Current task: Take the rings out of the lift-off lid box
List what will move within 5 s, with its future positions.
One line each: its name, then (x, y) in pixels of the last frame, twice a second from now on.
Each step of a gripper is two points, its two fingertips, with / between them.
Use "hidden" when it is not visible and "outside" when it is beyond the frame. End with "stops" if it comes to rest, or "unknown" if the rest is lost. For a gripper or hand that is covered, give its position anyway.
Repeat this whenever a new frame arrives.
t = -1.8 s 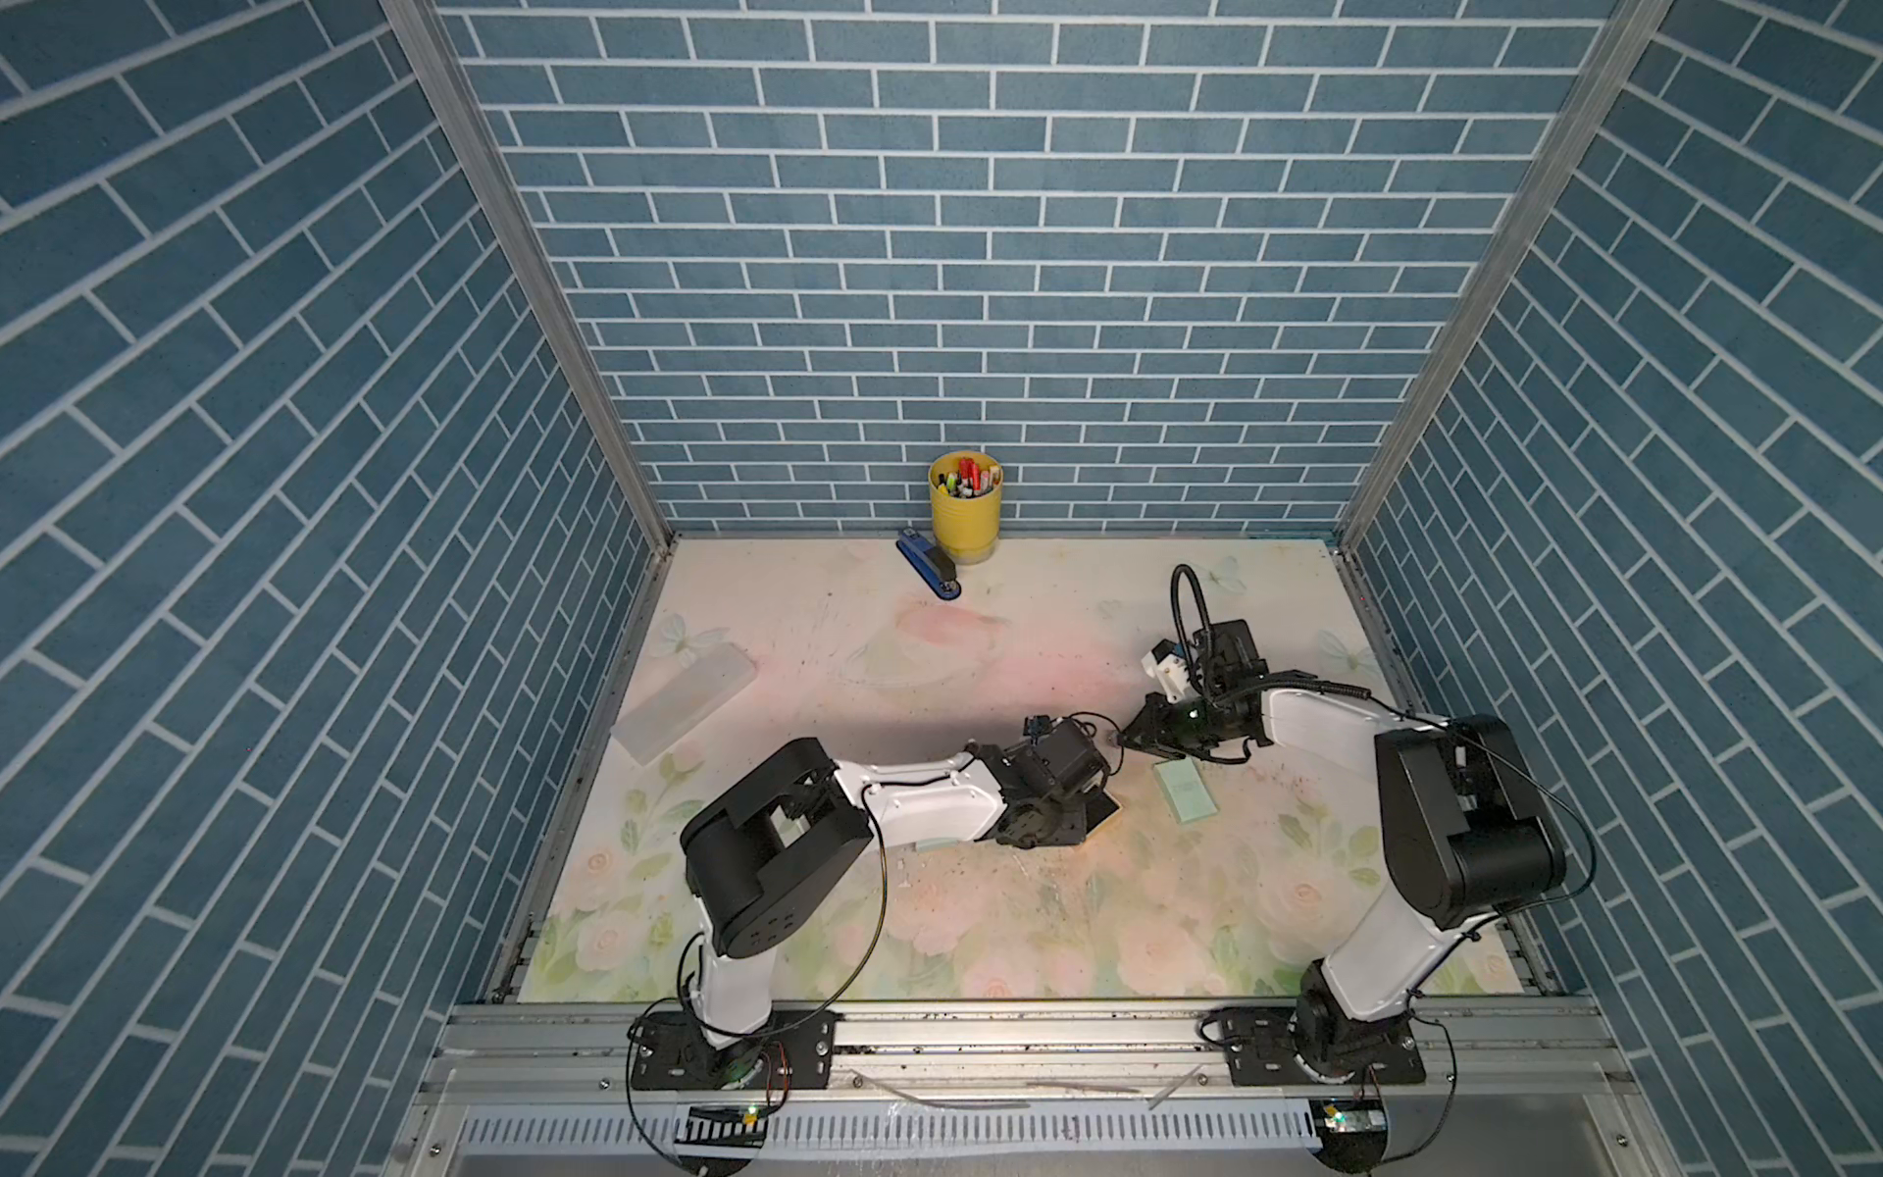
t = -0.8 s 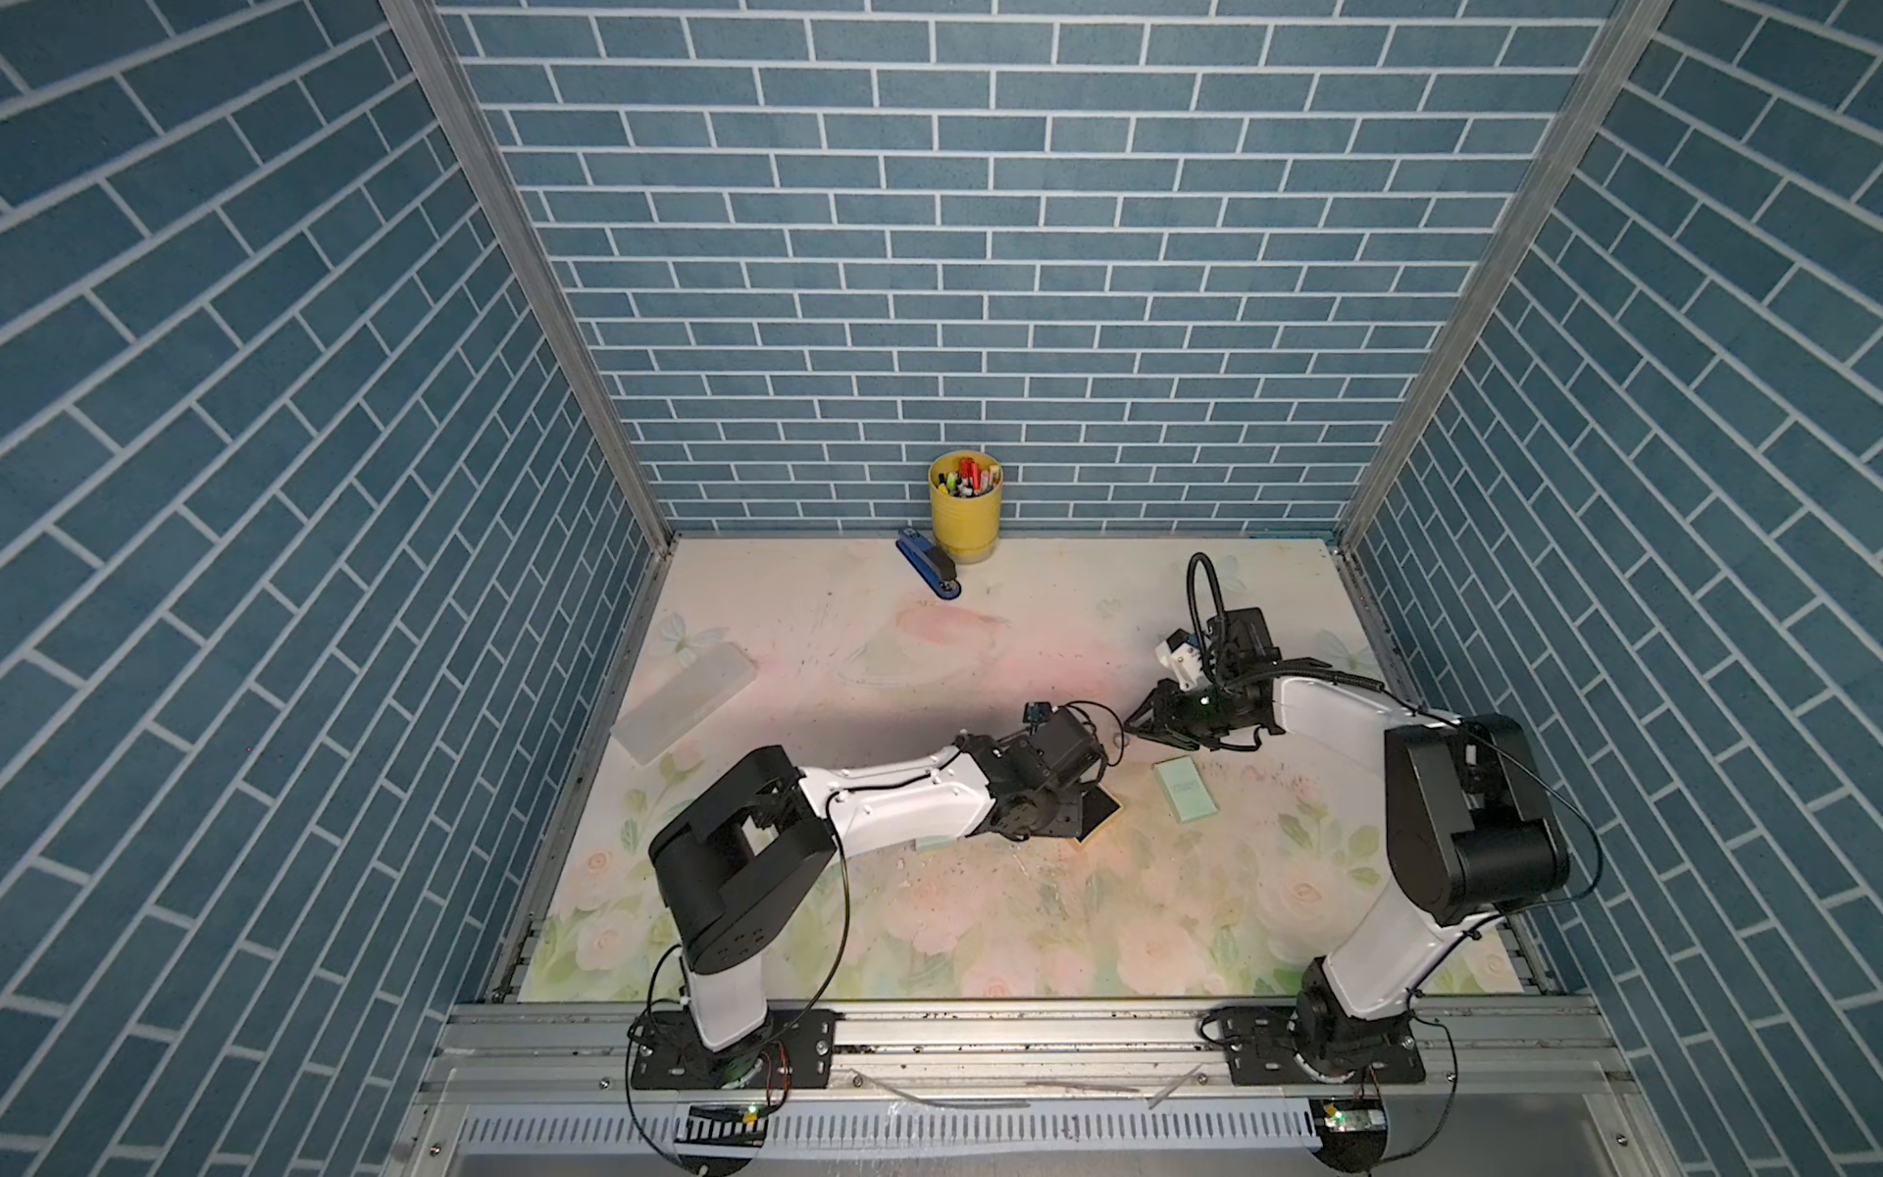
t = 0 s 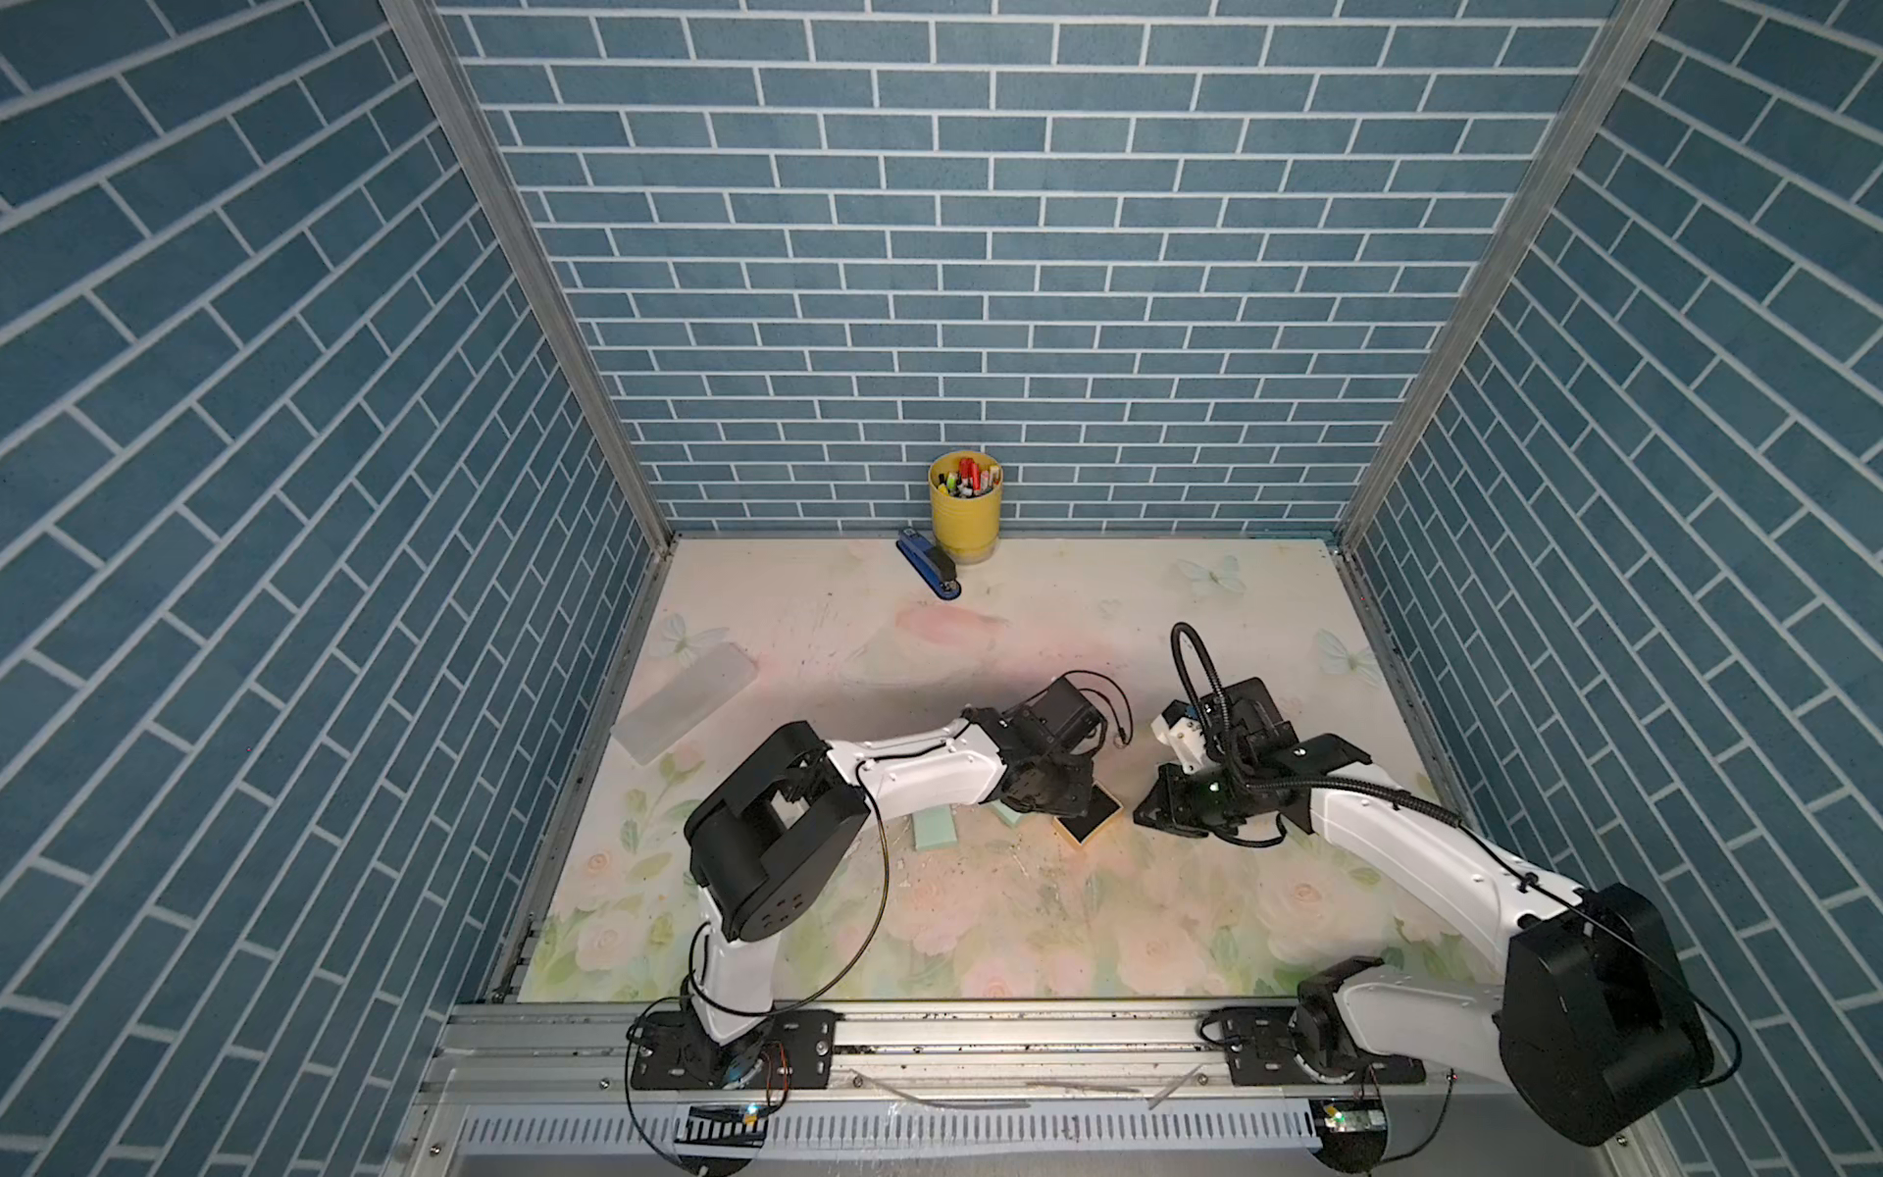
mint green box lid: hidden hidden hidden (1186, 789) (1186, 789) (1186, 789) (1186, 789) (1181, 791) (1164, 804) (1147, 820) (1139, 825)
tan box base with black insert: (1086, 812) (1094, 822) (1103, 830) (1117, 831) stops
robot's left gripper: (1066, 795)/(1079, 797) (1075, 823)/(1090, 823) (1083, 831)/(1099, 830) (1101, 837)/(1118, 834) (1096, 840)/(1119, 838) (1070, 833)/(1095, 832) (1069, 841)/(1085, 841) (1083, 836)/(1098, 836) stops
robot's right gripper: (1135, 819)/(1137, 819) (1115, 815)/(1117, 815) (1121, 818)/(1123, 818) (1118, 803)/(1120, 803) (1161, 774)/(1196, 776) (1163, 792)/(1215, 792) (1170, 796)/(1205, 794) (1167, 790)/(1198, 789) (1139, 812)/(1170, 810) (1124, 828)/(1156, 826) (1119, 831)/(1149, 830)

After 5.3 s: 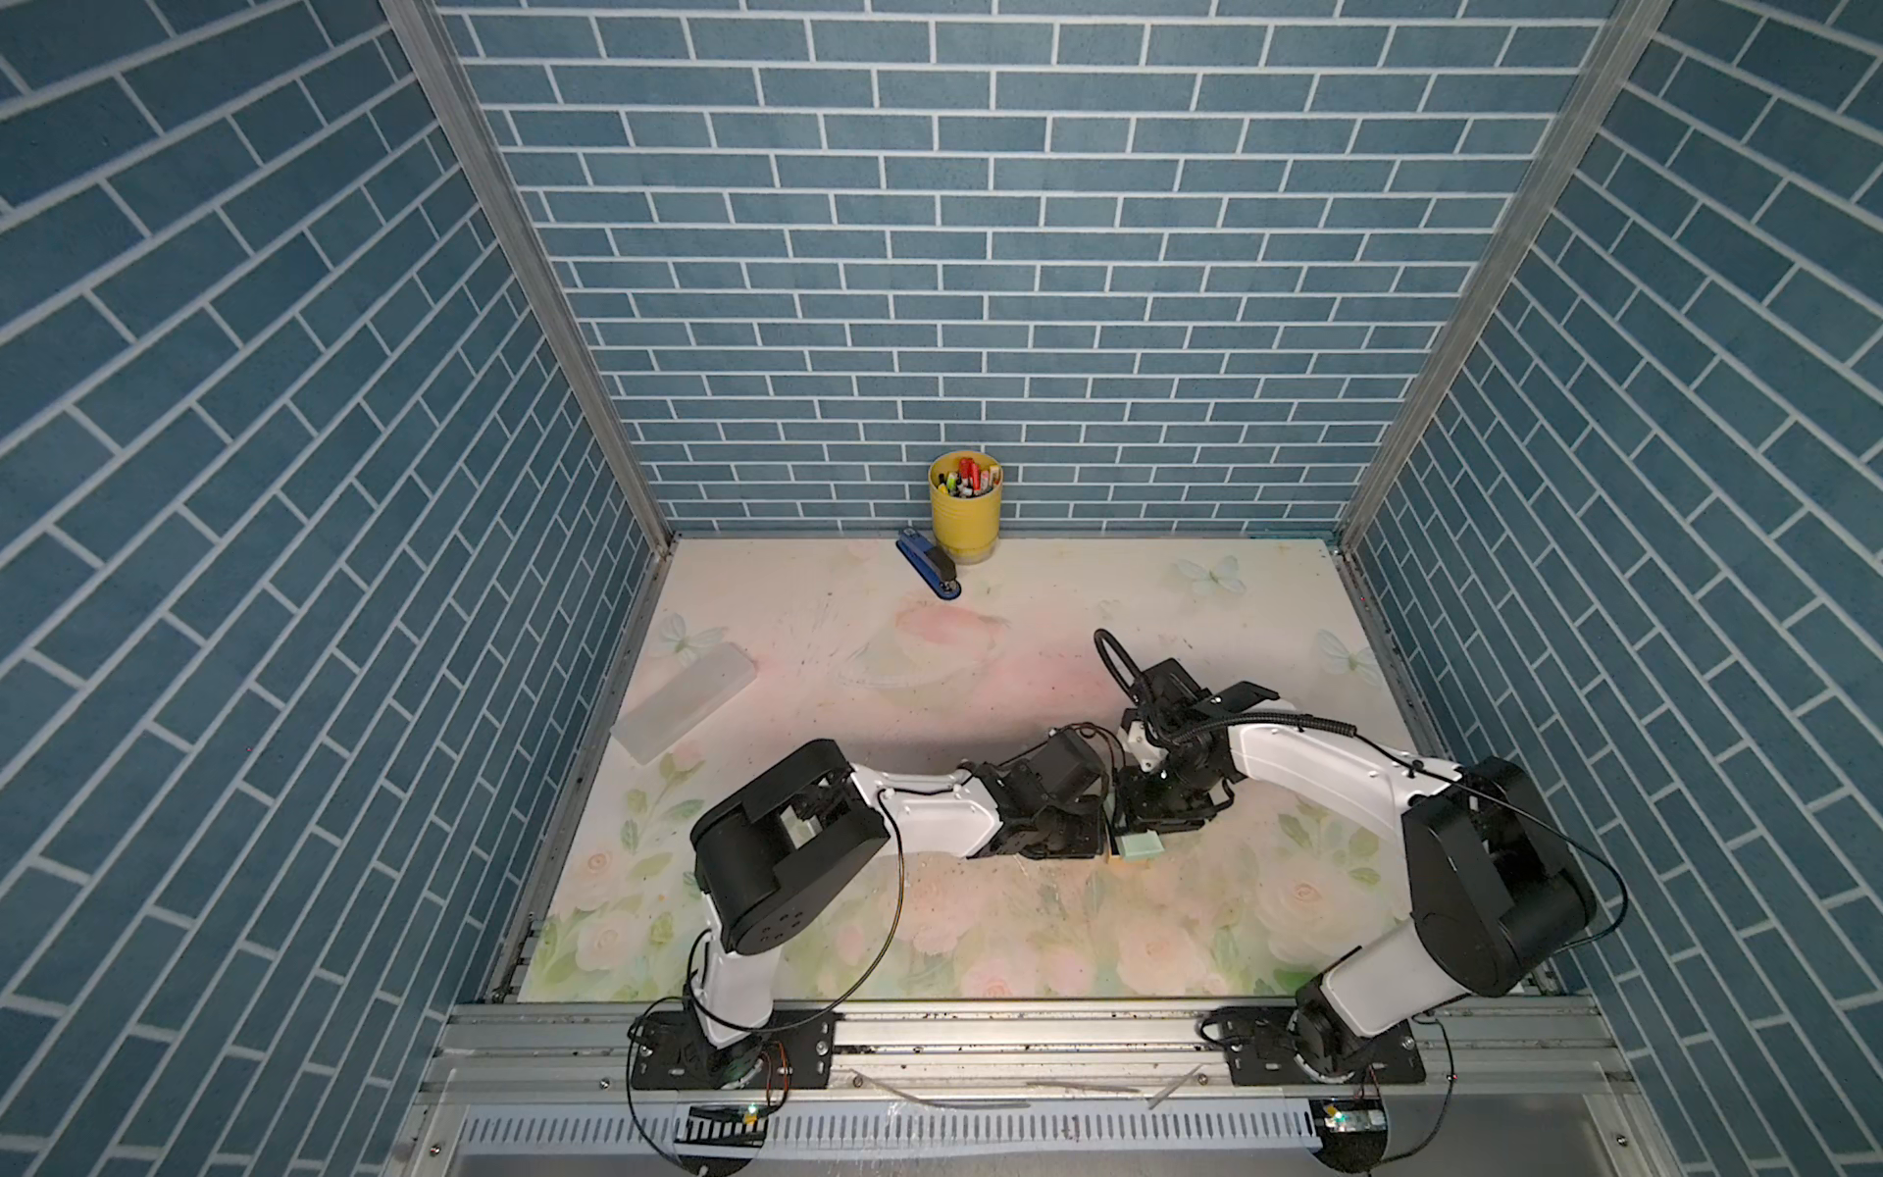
robot's right gripper: (1116, 832)/(1147, 831) (1122, 826)/(1154, 825) (1122, 826)/(1153, 826) (1118, 831)/(1150, 831) (1118, 832)/(1149, 831) (1117, 833)/(1148, 832) (1116, 835)/(1150, 835) (1113, 838)/(1159, 838) (1136, 828)/(1170, 834) (1133, 855)/(1154, 860) (1139, 854)/(1167, 864)

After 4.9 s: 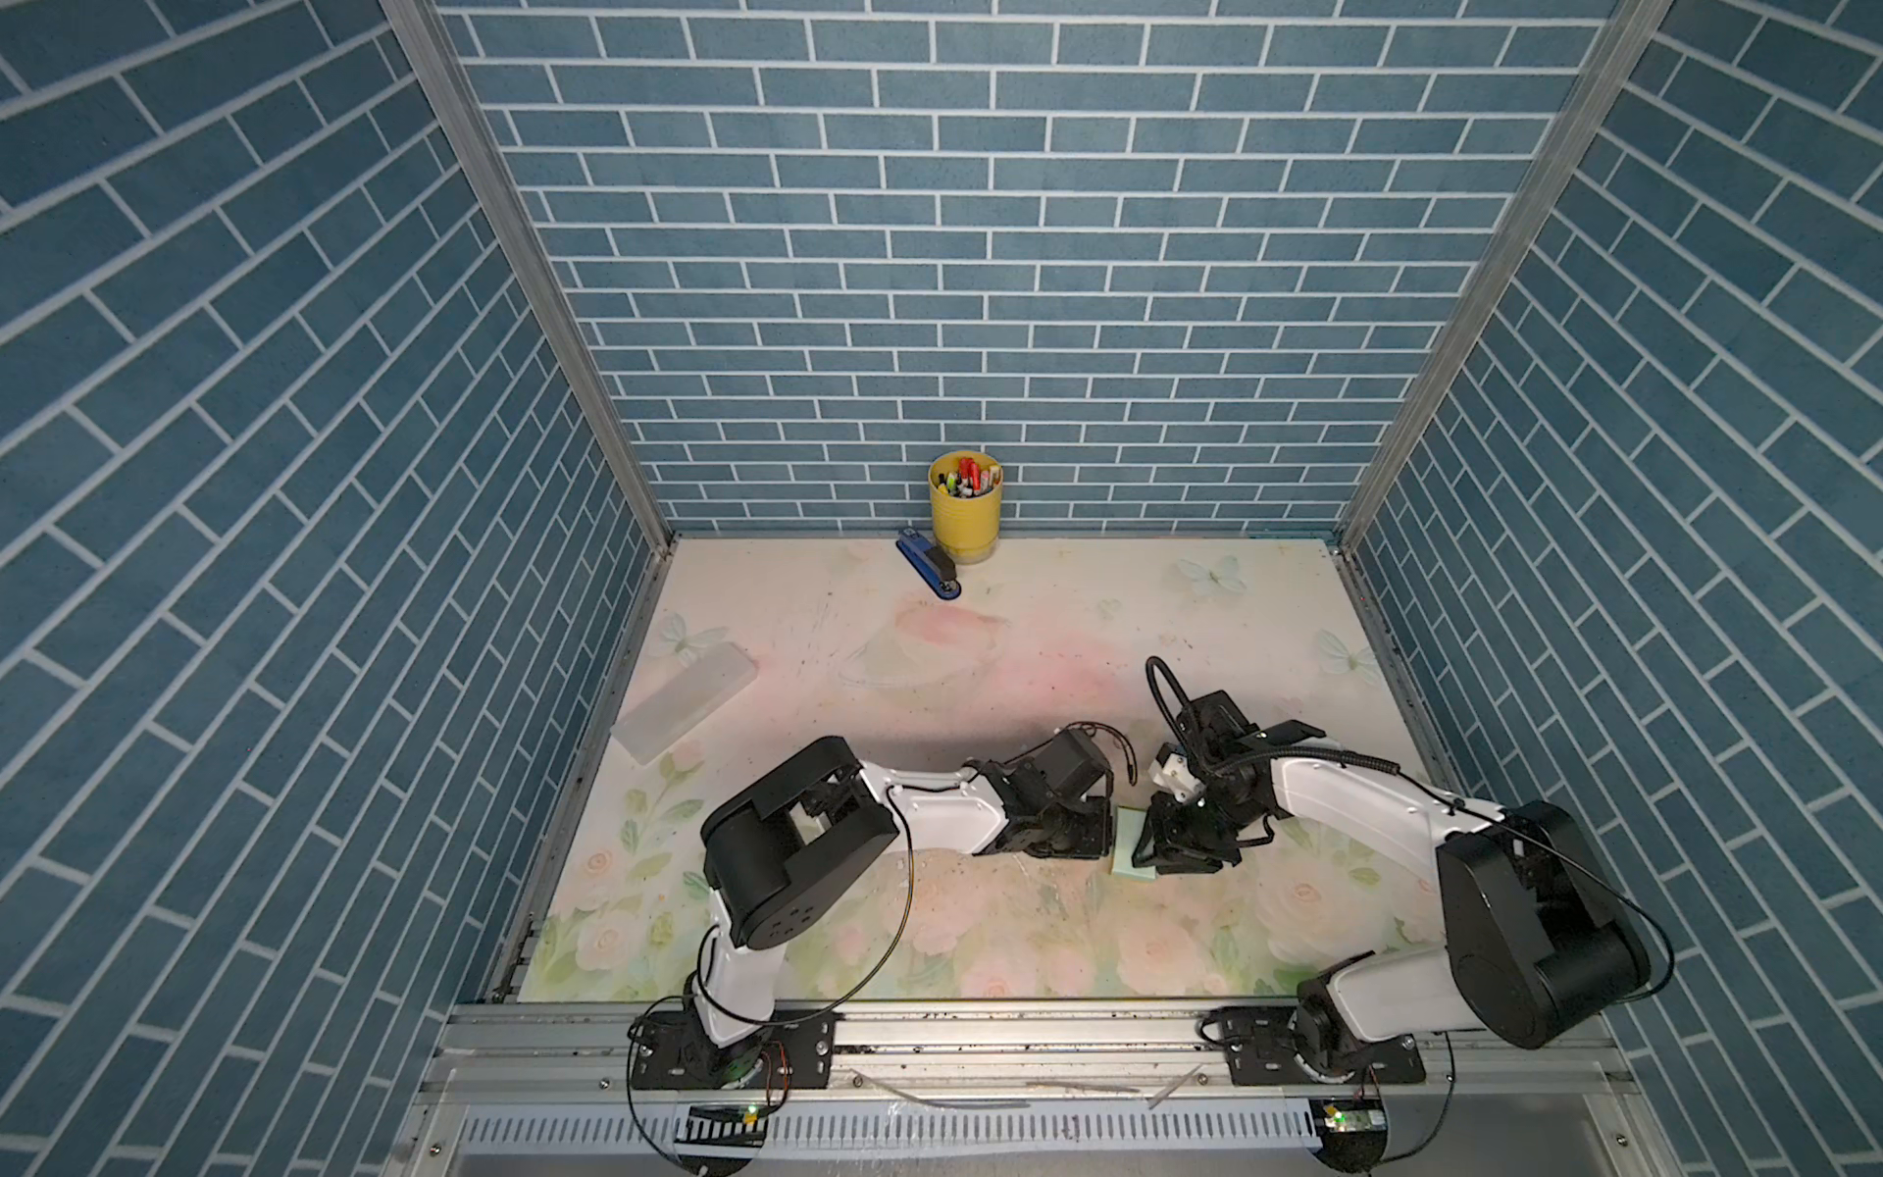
robot's left gripper: (1103, 840)/(1110, 840) (1083, 835)/(1106, 838) (1105, 839)/(1122, 842) (1124, 832)/(1134, 832) (1124, 830)/(1144, 827) (1068, 751)/(1104, 755) (987, 748)/(1024, 768) (989, 768)/(1019, 778) (1014, 790)/(1040, 788) (1013, 783)/(1046, 776) (934, 745)/(973, 739)
robot's right gripper: (1137, 863)/(1159, 869) (1147, 855)/(1160, 859) (1142, 852)/(1155, 859) (1156, 843)/(1169, 851) (1167, 808)/(1183, 814) (1134, 759)/(1160, 763) (1105, 737)/(1143, 740) (1107, 734)/(1143, 740) (1105, 737)/(1139, 744) (1085, 747)/(1121, 750) (1047, 770)/(1094, 764)

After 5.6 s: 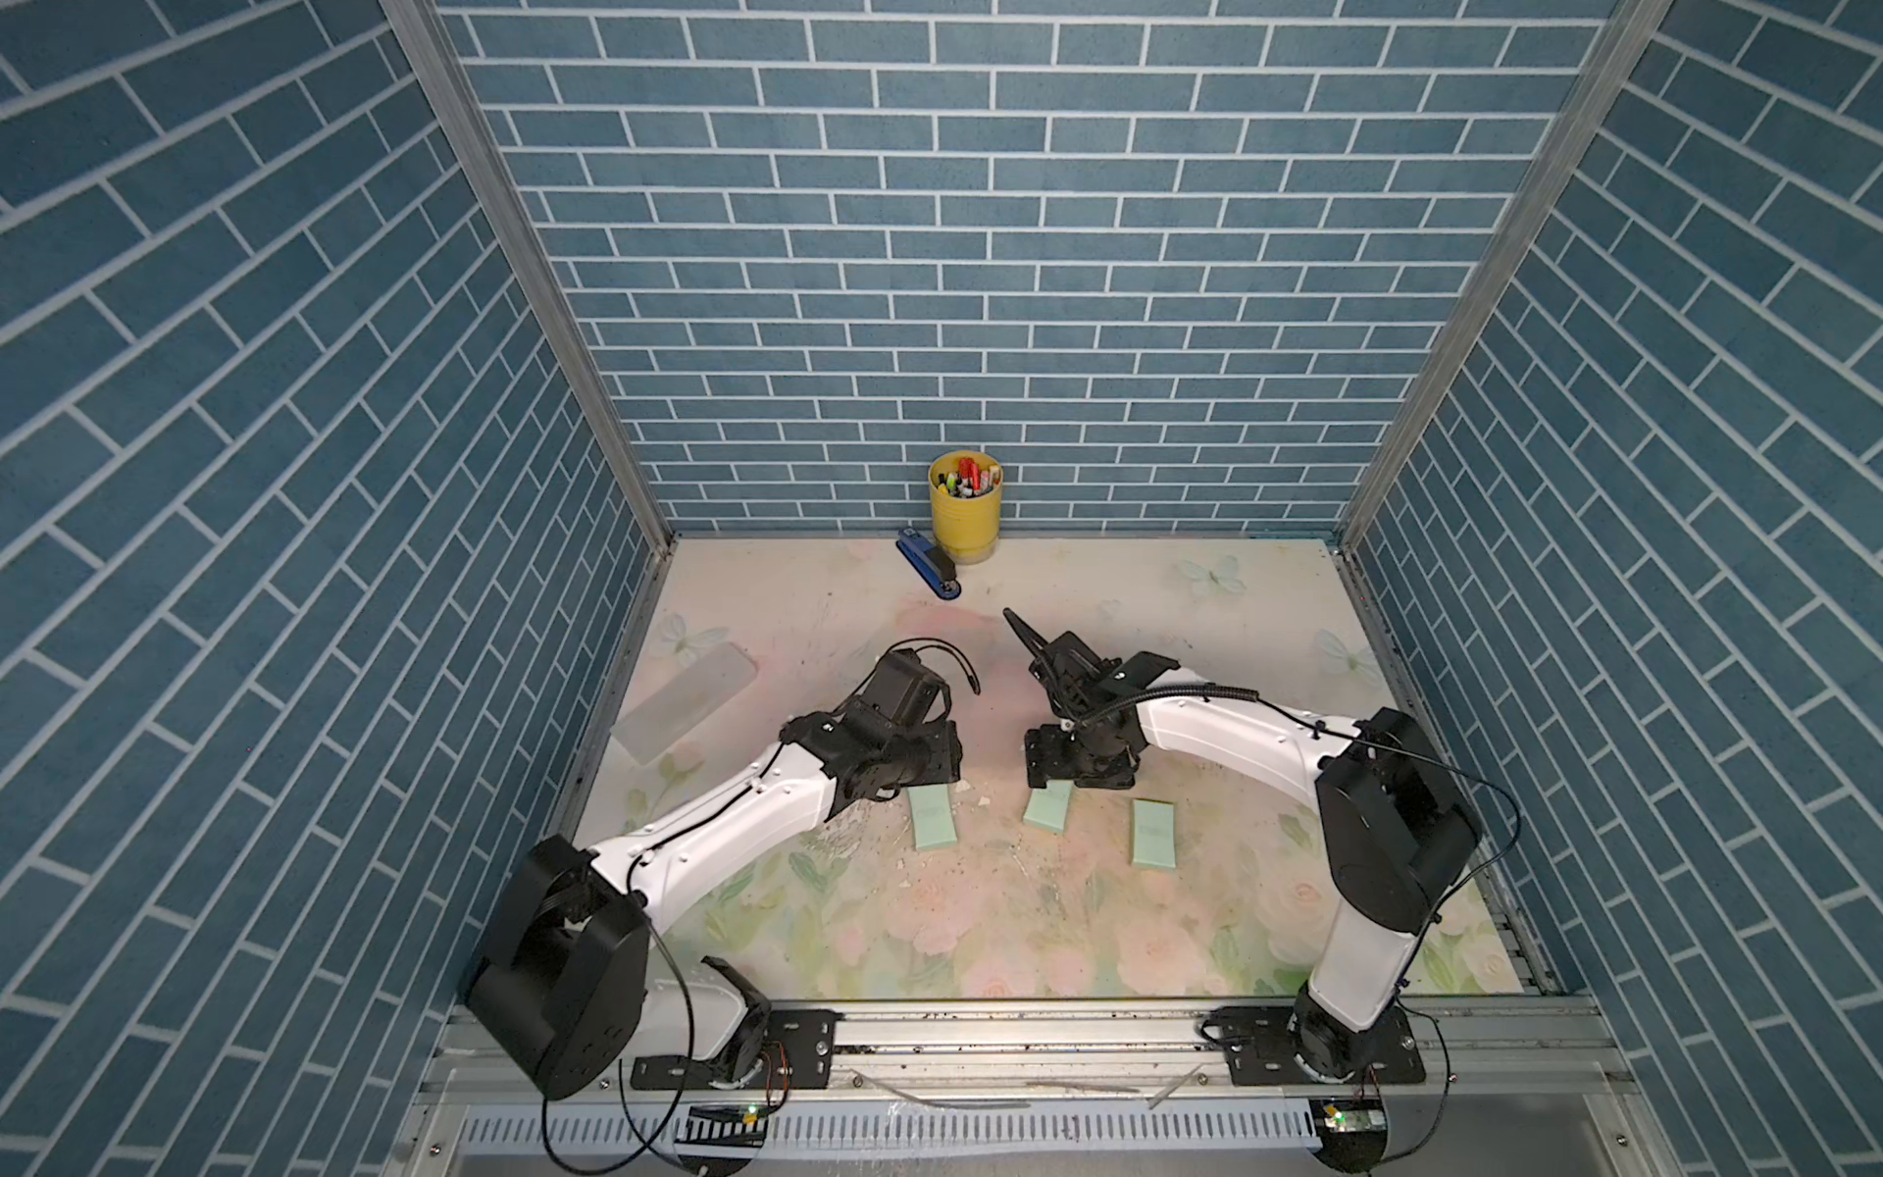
mint green box lid: (1050, 797) (1048, 801) (1045, 805) (1045, 806) (1046, 805) (1037, 775) (1027, 716) (1015, 695) stops
robot's left gripper: (921, 755)/(960, 751) (904, 744)/(944, 742) (900, 752)/(939, 750) (902, 755)/(941, 753) (902, 756)/(940, 754) (925, 754)/(959, 753) (987, 720)/(1004, 720) stops
robot's right gripper: (1033, 780)/(1091, 781) (1024, 780)/(1074, 779) (1023, 785)/(1061, 779) (1019, 793)/(1064, 782) (1024, 798)/(1058, 789) (1020, 755)/(1052, 754) (1013, 693)/(1027, 701) (1009, 675)/(1017, 684) (1005, 665)/(1009, 676) stops

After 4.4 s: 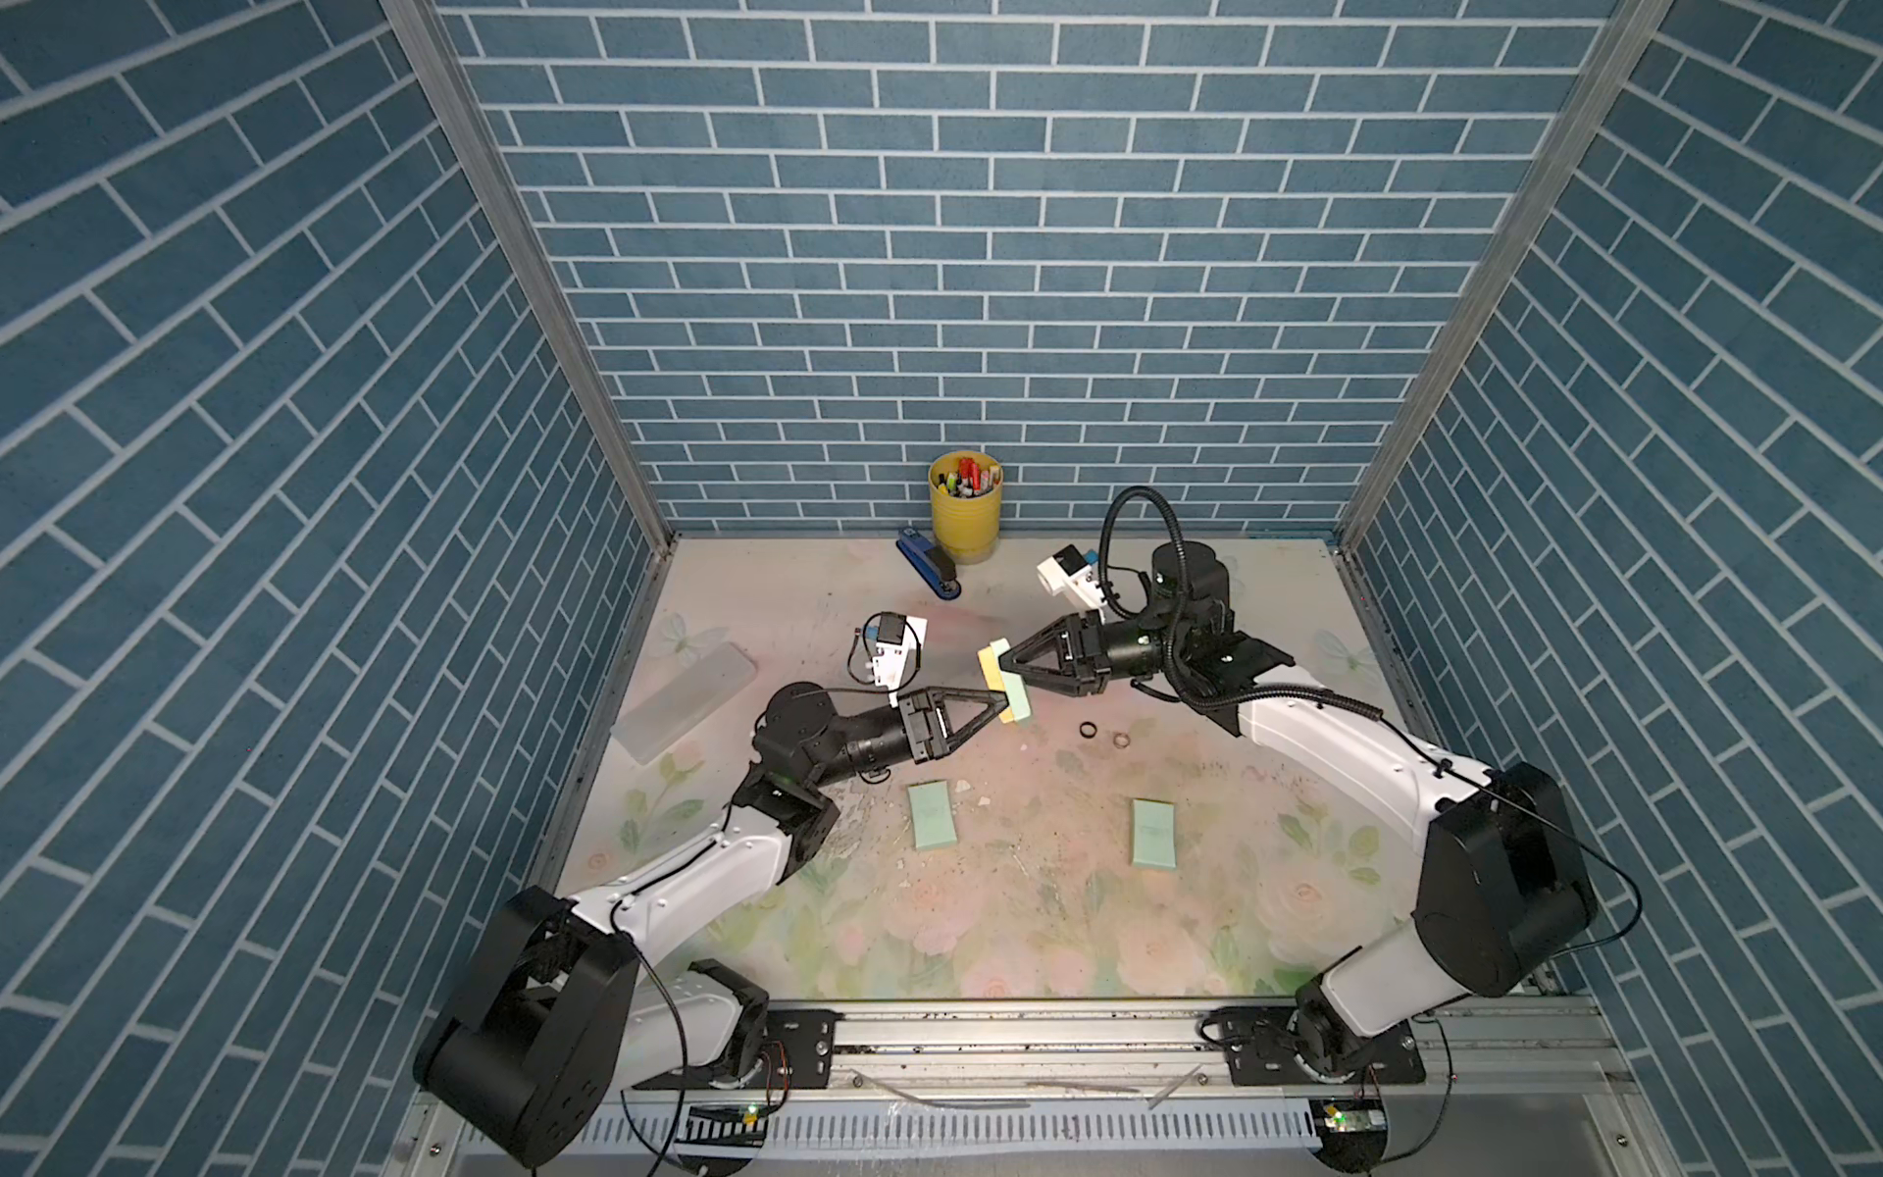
mint green box lid: (1009, 680) (1009, 689) (1018, 697) (1044, 710) (1074, 770) (1086, 817) stops
robot's left gripper: (1001, 702)/(1007, 701) (999, 709)/(1004, 708) (994, 718)/(1000, 717) (992, 722)/(998, 722) (985, 732)/(995, 732) (981, 735)/(993, 734) (981, 722)/(993, 721) stops
robot's right gripper: (999, 663)/(1001, 673) (997, 671)/(1000, 681) (1006, 676)/(1011, 686) (1026, 680)/(1034, 691) (1054, 774)/(1081, 777) (1070, 805)/(1100, 805) (1060, 807)/(1102, 807) (1035, 691)/(1066, 702) (983, 684)/(1001, 697) (967, 682)/(976, 691) (962, 672)/(969, 685)

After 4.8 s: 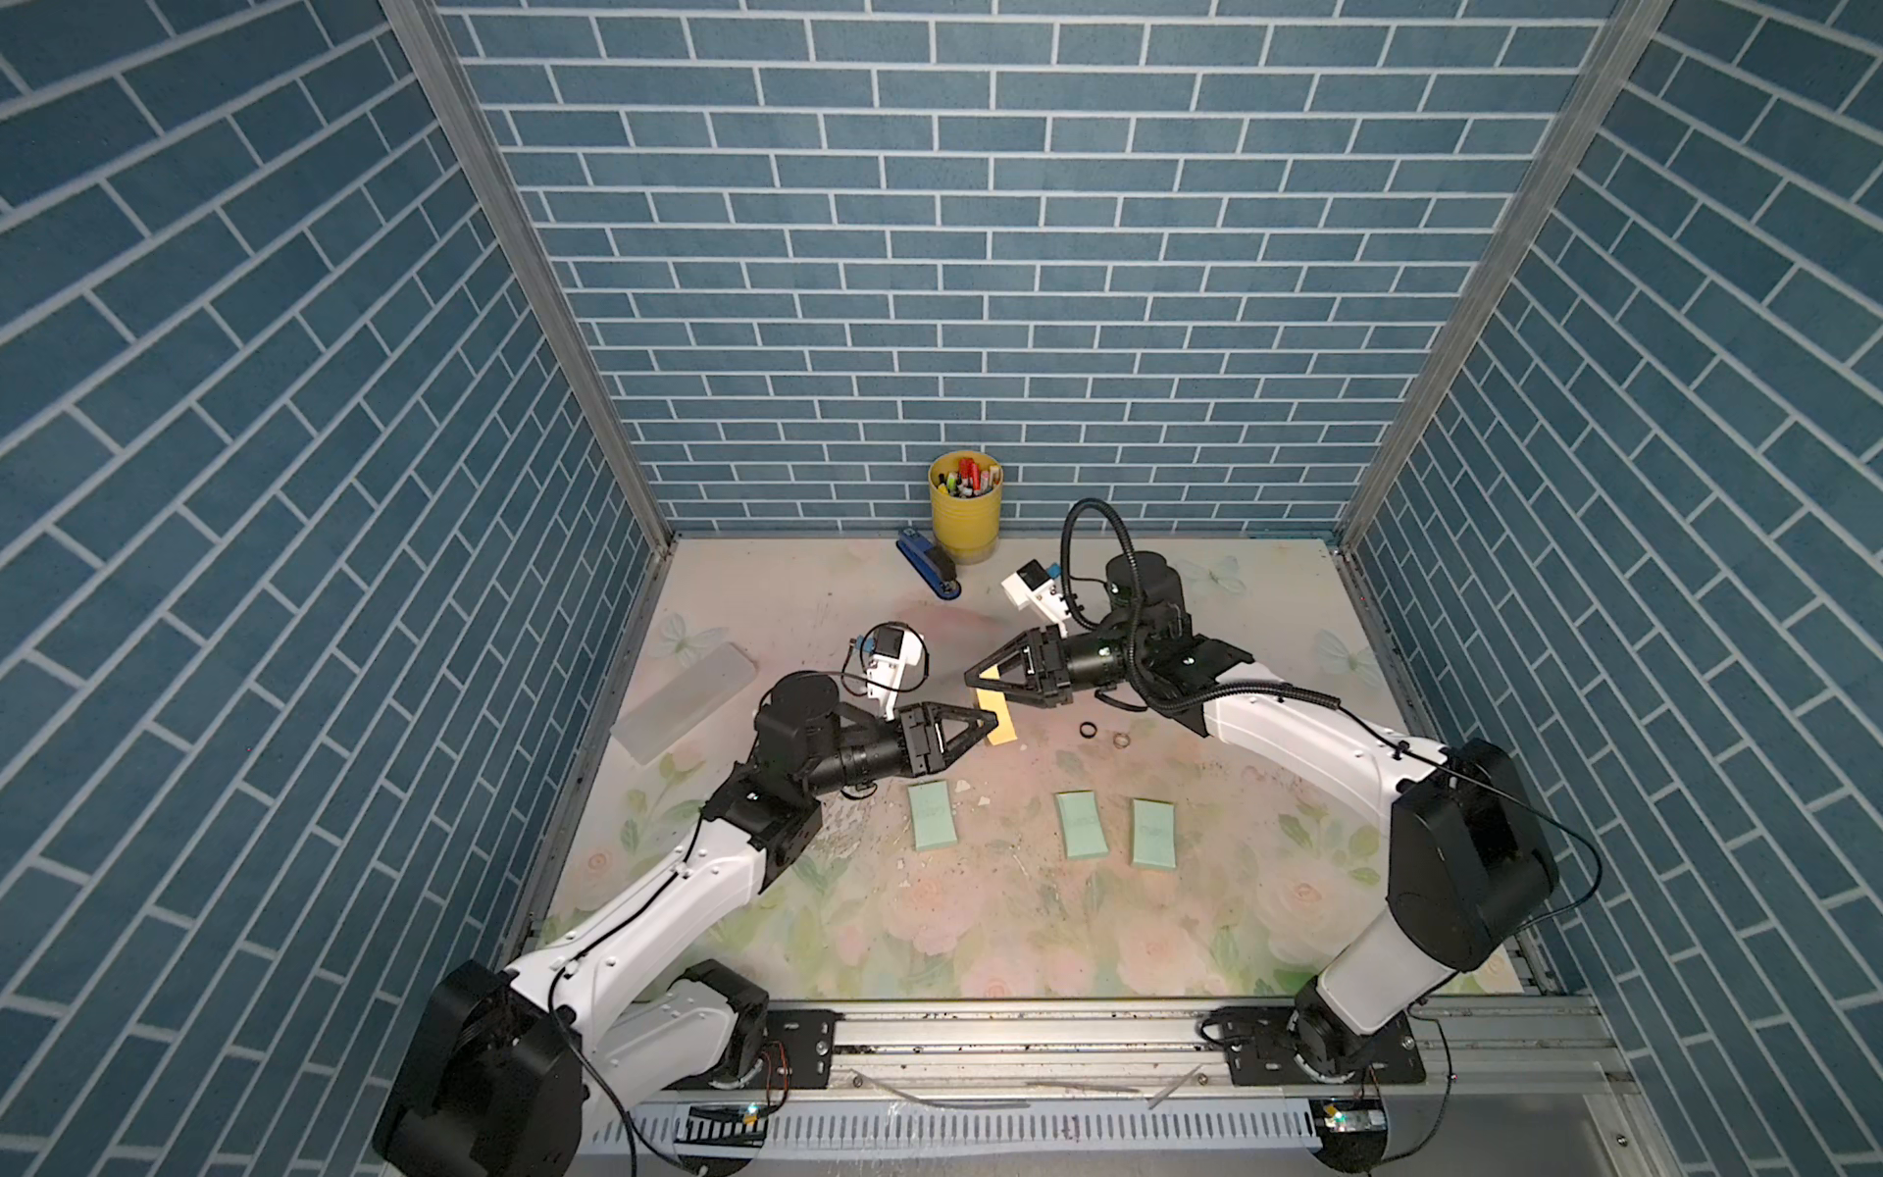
tan box base with black insert: (994, 706) (994, 705) (996, 710) (1006, 741) (1015, 773) (1030, 788) (1045, 786) (1020, 800) (994, 804) stops
robot's left gripper: (982, 721)/(995, 719) (983, 716)/(995, 714) (981, 717)/(997, 715) (935, 747)/(962, 745) (912, 755)/(947, 750) (910, 776)/(943, 768) (915, 791)/(946, 784) (922, 794)/(955, 788) (919, 795)/(952, 790) (947, 817)/(966, 816) (948, 821)/(968, 816)
robot's right gripper: (966, 679)/(972, 687) (959, 676)/(963, 686) (961, 675)/(965, 685) (996, 715)/(1013, 725) (994, 777)/(1020, 782) (985, 774)/(1019, 782) (1032, 761)/(1063, 759) (986, 780)/(1014, 784) (978, 775)/(1019, 782) (1028, 804)/(1044, 802) (1005, 833)/(1020, 830)

